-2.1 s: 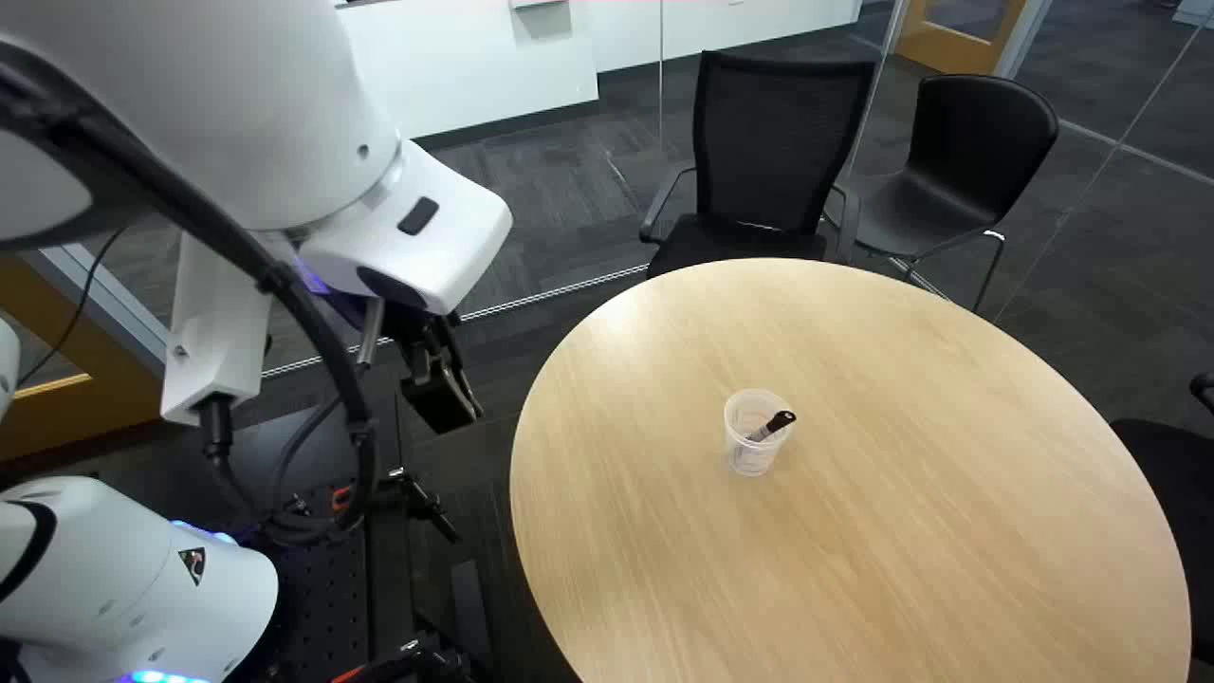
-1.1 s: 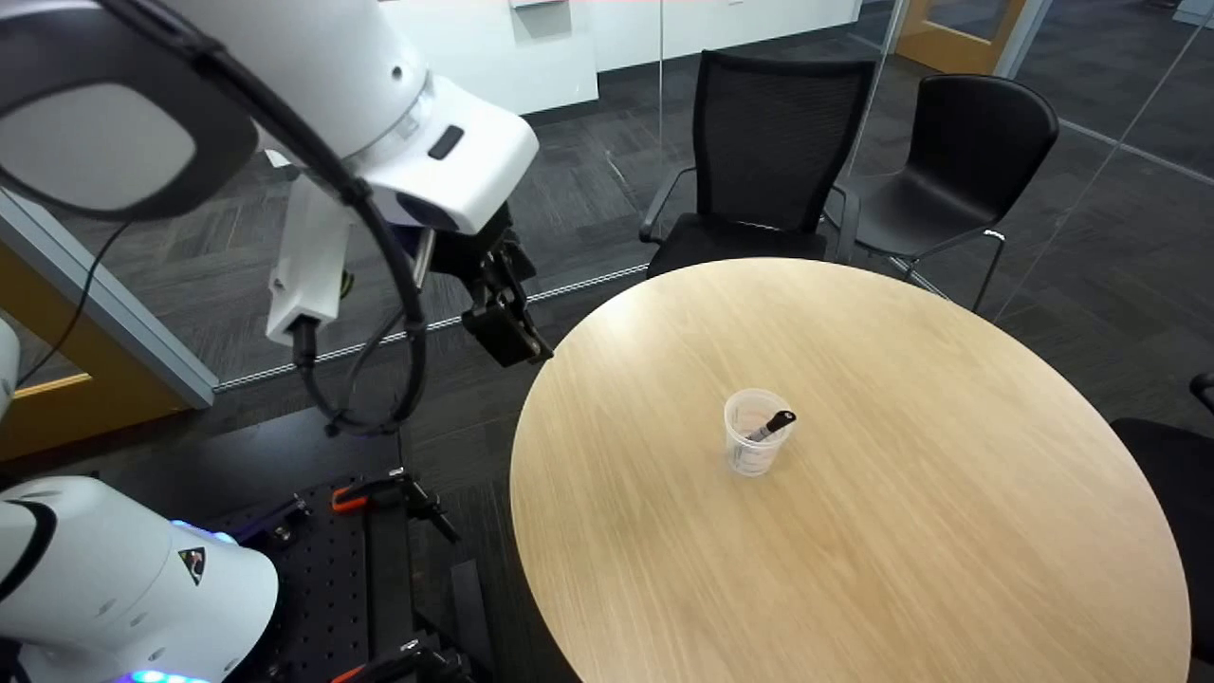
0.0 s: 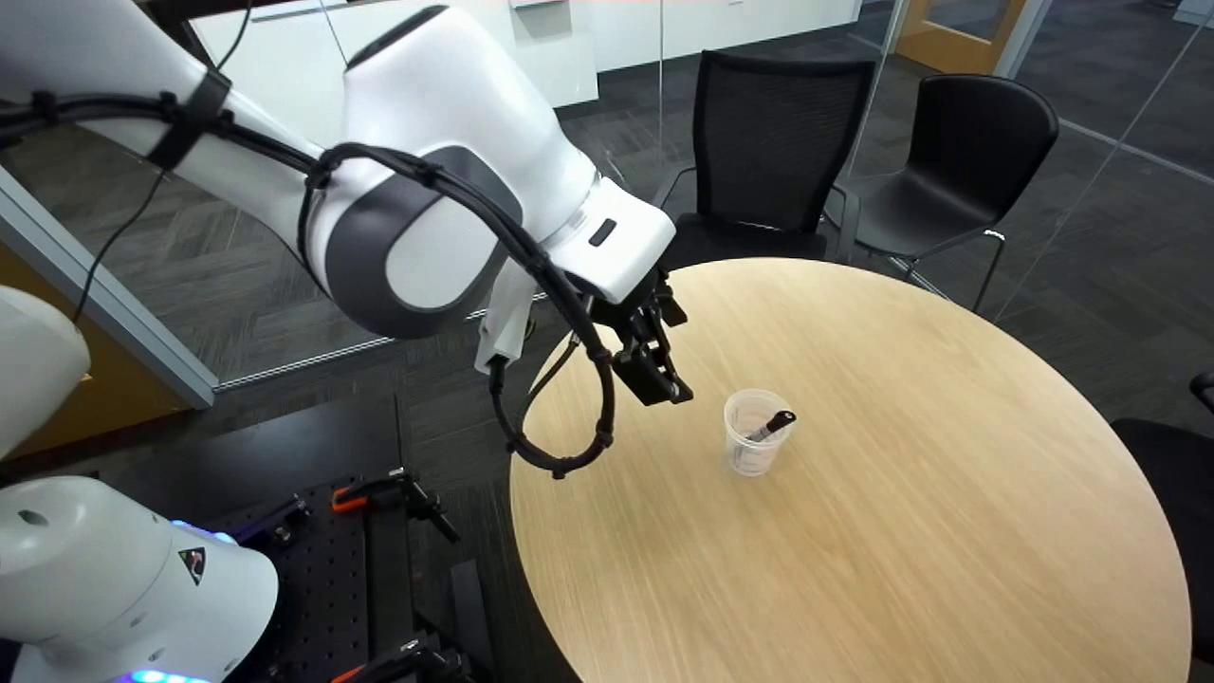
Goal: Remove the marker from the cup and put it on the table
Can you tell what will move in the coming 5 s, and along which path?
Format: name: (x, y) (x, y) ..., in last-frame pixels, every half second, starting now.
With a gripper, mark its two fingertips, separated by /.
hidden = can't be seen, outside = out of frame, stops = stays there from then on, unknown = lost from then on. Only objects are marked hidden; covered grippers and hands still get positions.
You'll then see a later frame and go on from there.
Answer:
gripper: (686, 392)/(679, 322) (695, 398)/(689, 335) (724, 394)/(716, 336) (742, 418)/(735, 363) (745, 426)/(739, 372) (749, 432)/(743, 377) (752, 428)/(747, 387) (755, 414)/(753, 398) (750, 431)/(746, 409) (758, 432)/(754, 410) (772, 439)/(766, 414)

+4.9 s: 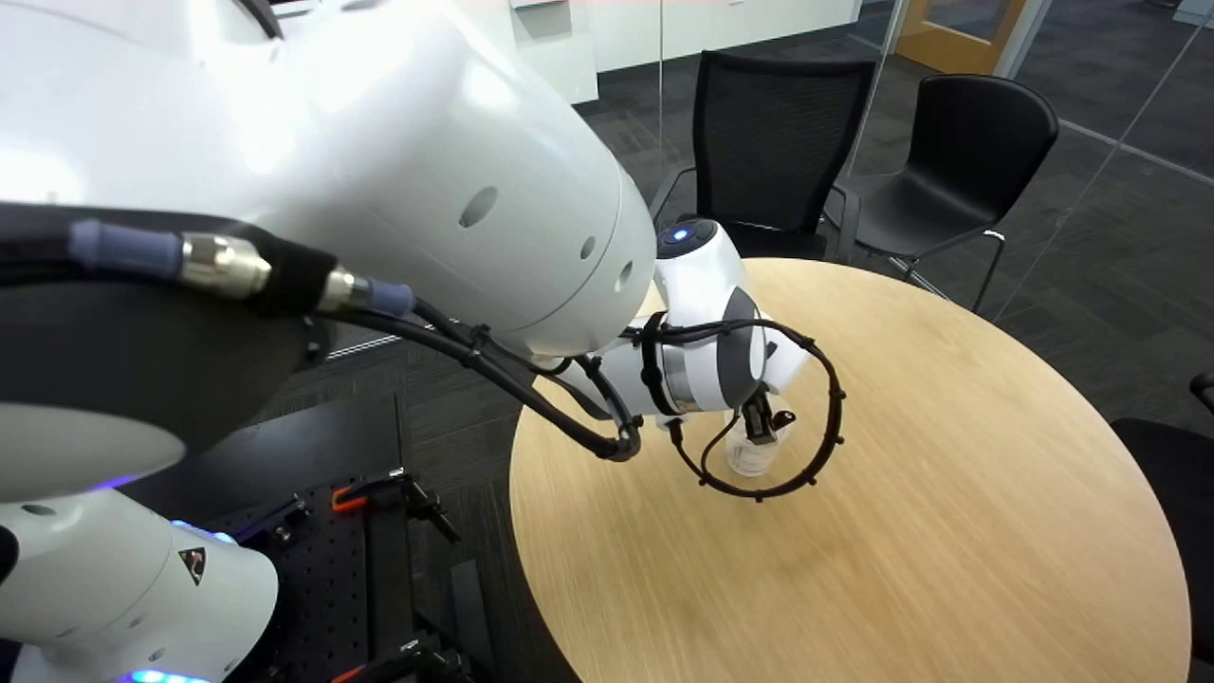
black and grey marker: (764, 433) (772, 433) (769, 422) (766, 407) (767, 380) (759, 347) (733, 334) (707, 347) (680, 361) (675, 380) (662, 412)
gripper: (769, 438)/(763, 412) (778, 436)/(775, 426) (778, 429)/(774, 419) (770, 406)/(766, 396) (780, 375)/(776, 365) (772, 329)/(767, 320) (739, 316)/(734, 308) (702, 332)/(696, 324) (688, 348)/(682, 340) (692, 374)/(687, 366) (681, 404)/(675, 396)

